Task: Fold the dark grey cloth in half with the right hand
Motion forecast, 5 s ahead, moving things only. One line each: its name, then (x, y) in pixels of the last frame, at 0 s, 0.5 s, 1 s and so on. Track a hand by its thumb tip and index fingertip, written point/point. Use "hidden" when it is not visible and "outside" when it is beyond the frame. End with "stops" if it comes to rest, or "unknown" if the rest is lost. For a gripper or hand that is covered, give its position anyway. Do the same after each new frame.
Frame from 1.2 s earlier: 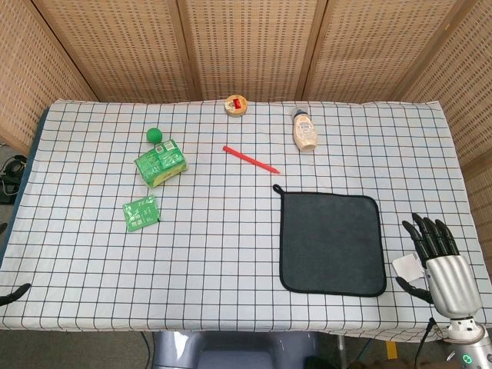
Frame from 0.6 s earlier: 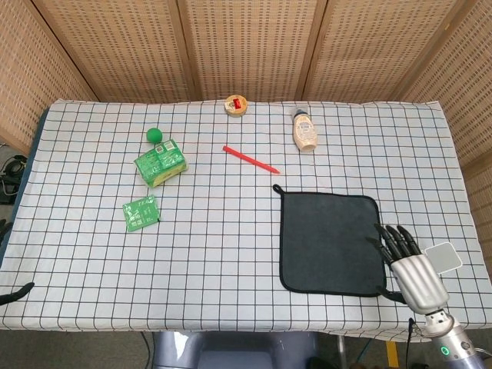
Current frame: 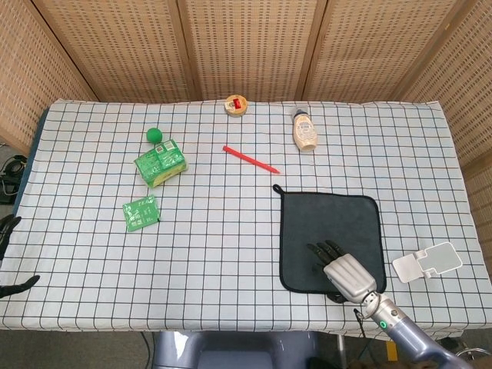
dark grey and yellow cloth: (331, 243) (331, 243) (331, 242) (331, 240) (331, 234) (331, 227) (331, 222) (331, 219) stops
right robot hand: (327, 294)/(313, 265) (329, 296)/(317, 276) (328, 290)/(320, 278) (325, 281)/(321, 275) (322, 259)/(318, 252) (323, 233)/(319, 224) (324, 214)/(321, 205) (324, 203)/(320, 193) (323, 195)/(320, 186) (326, 193)/(323, 184) (325, 202)/(319, 174)

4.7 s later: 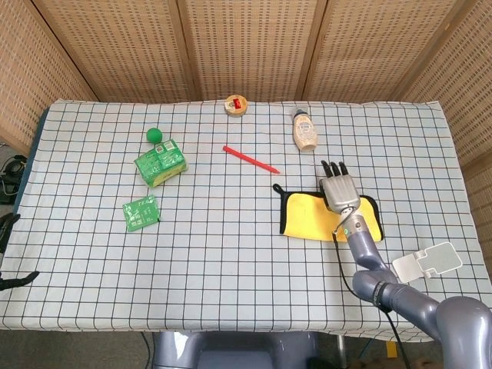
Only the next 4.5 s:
right robot hand: (324, 195)/(321, 186) (325, 207)/(318, 166) (357, 211)/(354, 180) (366, 216)/(366, 191) (364, 215)/(365, 196) (365, 210)/(366, 204) (368, 208)/(369, 203) (372, 216)/(372, 187) (371, 218)/(372, 173) (367, 214)/(369, 166)

